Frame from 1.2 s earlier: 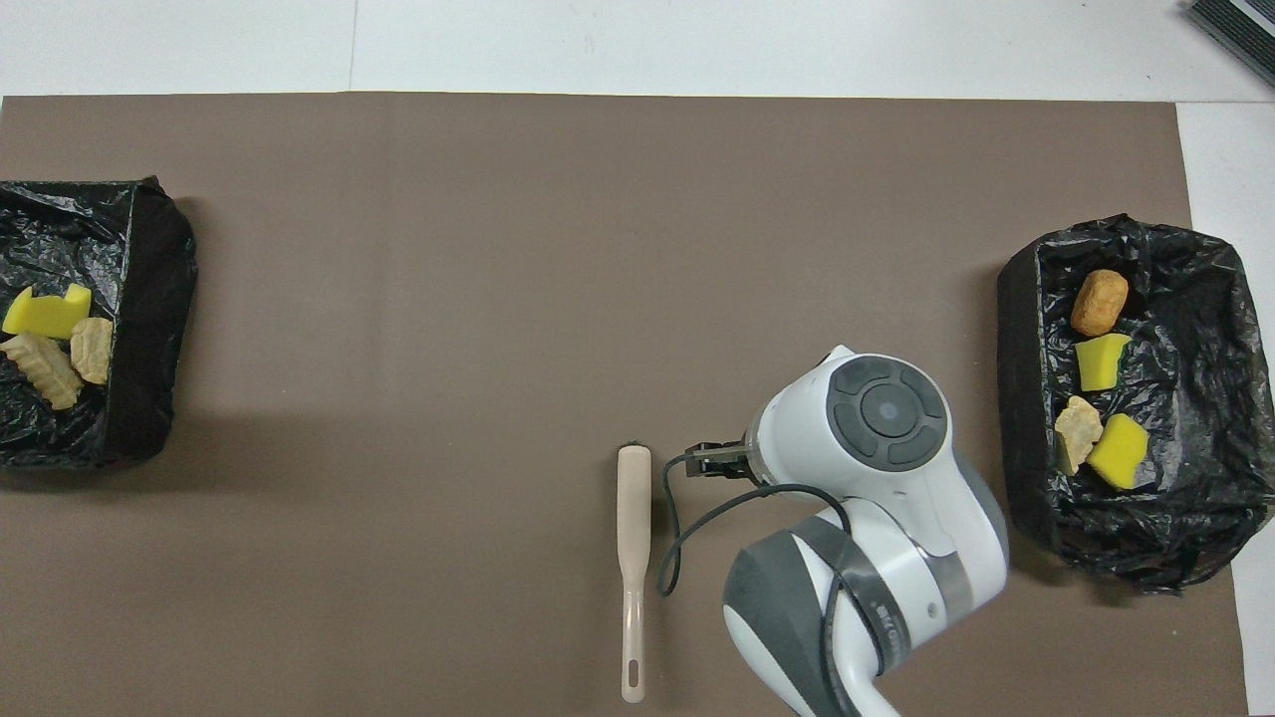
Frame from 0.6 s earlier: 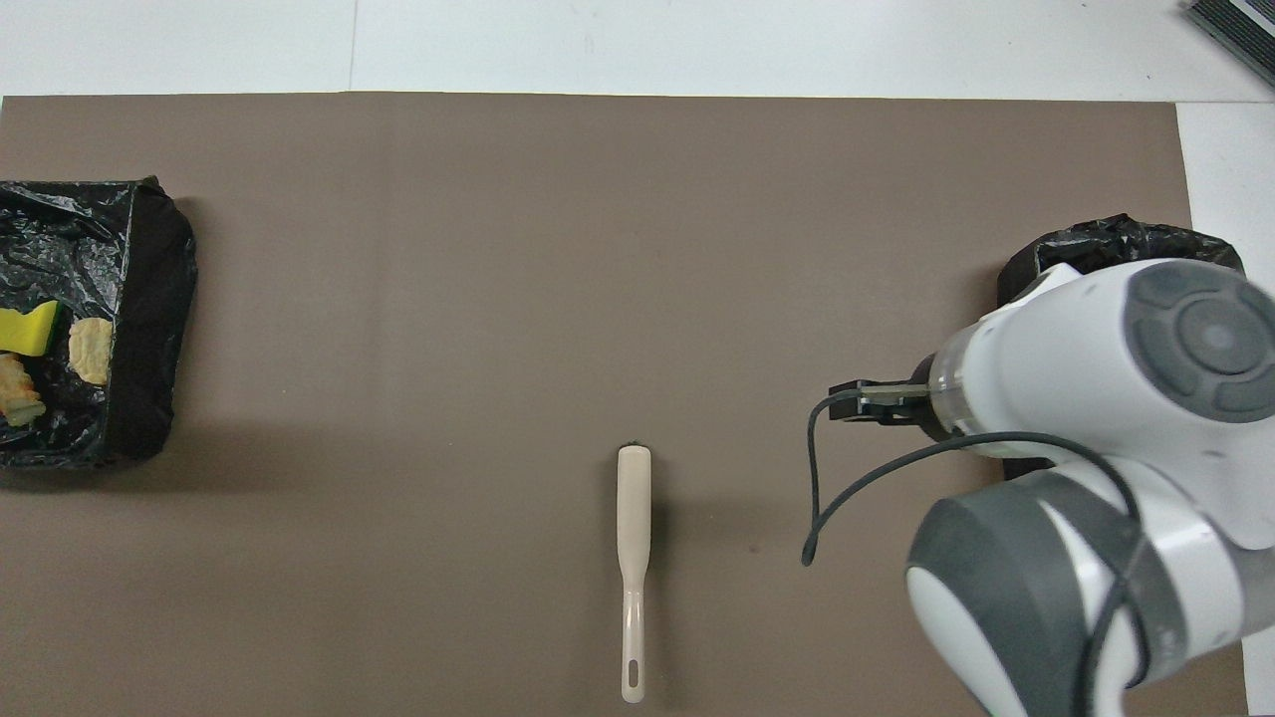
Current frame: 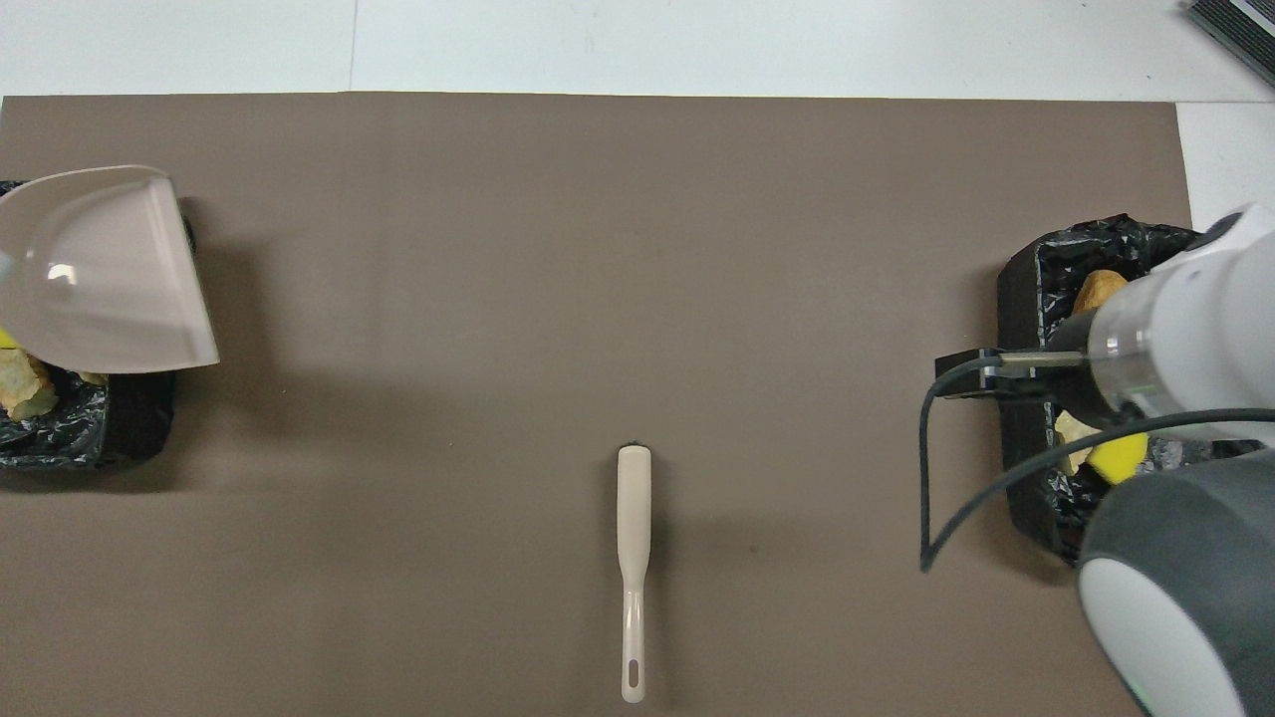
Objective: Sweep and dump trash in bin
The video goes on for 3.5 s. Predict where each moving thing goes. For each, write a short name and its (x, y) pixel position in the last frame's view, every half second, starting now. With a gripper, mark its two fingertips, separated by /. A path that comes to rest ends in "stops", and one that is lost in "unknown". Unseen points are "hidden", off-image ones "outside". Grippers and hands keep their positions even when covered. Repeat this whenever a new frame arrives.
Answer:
beige dustpan: (88, 271) (369, 271) (477, 276) (536, 248) (552, 237) stops
robot's left gripper: outside (266, 334)/(250, 311) (465, 344)/(444, 331) (547, 315)/(523, 311) (569, 317)/(542, 321) (521, 287)/(440, 292) (316, 339)/(222, 331) (170, 344)/(58, 326)
robot's right gripper: (1075, 389)/(961, 386) outside/(1160, 403) outside/(1164, 391) (1273, 400)/(1153, 397) (1259, 400)/(1139, 400) (1270, 399)/(1150, 397) stops

